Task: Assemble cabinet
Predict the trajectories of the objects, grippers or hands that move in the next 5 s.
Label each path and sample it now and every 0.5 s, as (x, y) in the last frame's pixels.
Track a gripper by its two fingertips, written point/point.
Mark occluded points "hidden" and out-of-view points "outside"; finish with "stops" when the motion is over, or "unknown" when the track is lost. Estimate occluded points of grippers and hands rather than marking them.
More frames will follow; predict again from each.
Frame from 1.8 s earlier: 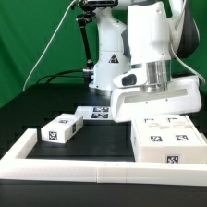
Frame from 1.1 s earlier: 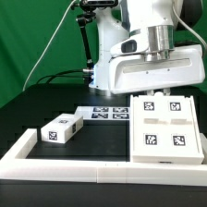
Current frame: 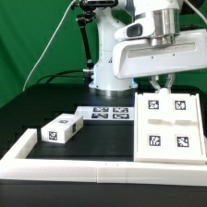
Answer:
gripper: (163, 96)/(163, 96) (163, 95)/(163, 95) (162, 92)/(162, 92) (161, 90)/(161, 90) (164, 89)/(164, 89) (164, 85)/(164, 85) (159, 87)/(170, 85) (113, 93)/(147, 88) (91, 94)/(125, 89) (79, 97)/(113, 96) (67, 101)/(97, 103)

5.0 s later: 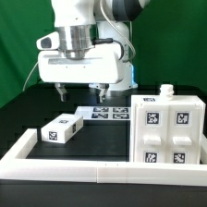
white rectangular cabinet top: (63, 127) (63, 127) (63, 127) (63, 127) (63, 127) (63, 127) (63, 127) (76, 119) (106, 99) (119, 88) (123, 83)
gripper: (67, 101)/(97, 103) (55, 106)/(86, 107) (47, 112)/(79, 113) (46, 119)/(78, 121) (46, 121)/(78, 122) (46, 127)/(78, 129) (51, 127)/(73, 129) (63, 119)/(86, 120) (97, 99)/(122, 99) (107, 90)/(133, 90) (113, 82)/(140, 81)

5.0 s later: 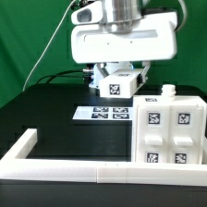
white two-door cabinet body: (168, 134) (169, 134) (169, 134) (169, 134) (169, 134) (169, 133) (170, 134) (170, 134) (172, 134) (175, 134) (176, 134)
white rectangular cabinet top: (123, 83) (143, 76) (147, 72) (154, 74) (163, 78) (172, 82) (172, 85) (172, 85) (174, 86) (175, 86) (177, 86)
gripper: (113, 82)/(140, 81) (130, 77)/(160, 76) (131, 75)/(161, 74) (138, 75)/(170, 74) (151, 79)/(183, 78) (154, 84)/(185, 82) (154, 86)/(186, 85) (154, 87)/(186, 85) (155, 86)/(188, 86) (164, 86)/(194, 87) (170, 85)/(194, 88)

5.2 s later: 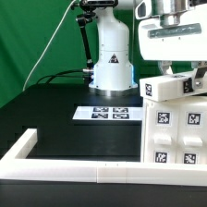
gripper: (171, 85)/(193, 88) (181, 84)/(191, 88) (186, 84)/(184, 89) (190, 83)/(186, 89) (191, 70)/(191, 74) (185, 70)/(197, 71) (174, 71)/outside (169, 73)/outside (163, 75)/outside (162, 73)/(205, 65) (166, 75)/(190, 71)

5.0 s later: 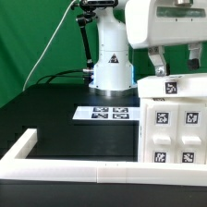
gripper: (166, 75)/(190, 71) (165, 83)/(189, 77) (167, 87)/(188, 82) (166, 87)/(190, 82) (163, 87)/(195, 83) (163, 87)/(196, 83) (165, 87)/(192, 85) (170, 86)/(188, 86) (175, 85)/(183, 86) (182, 84)/(174, 88) (189, 83)/(176, 89)

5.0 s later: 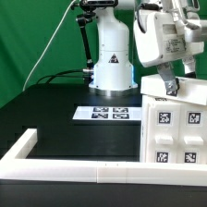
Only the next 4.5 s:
gripper: (189, 83)/(176, 89) (193, 74)/(178, 78) (191, 72)/(180, 74) (173, 76)/(196, 68) (165, 77)/(203, 65) (160, 77)/outside (153, 80)/(201, 71) (159, 81)/(198, 75) (165, 86)/(201, 79) (166, 89)/(201, 82)

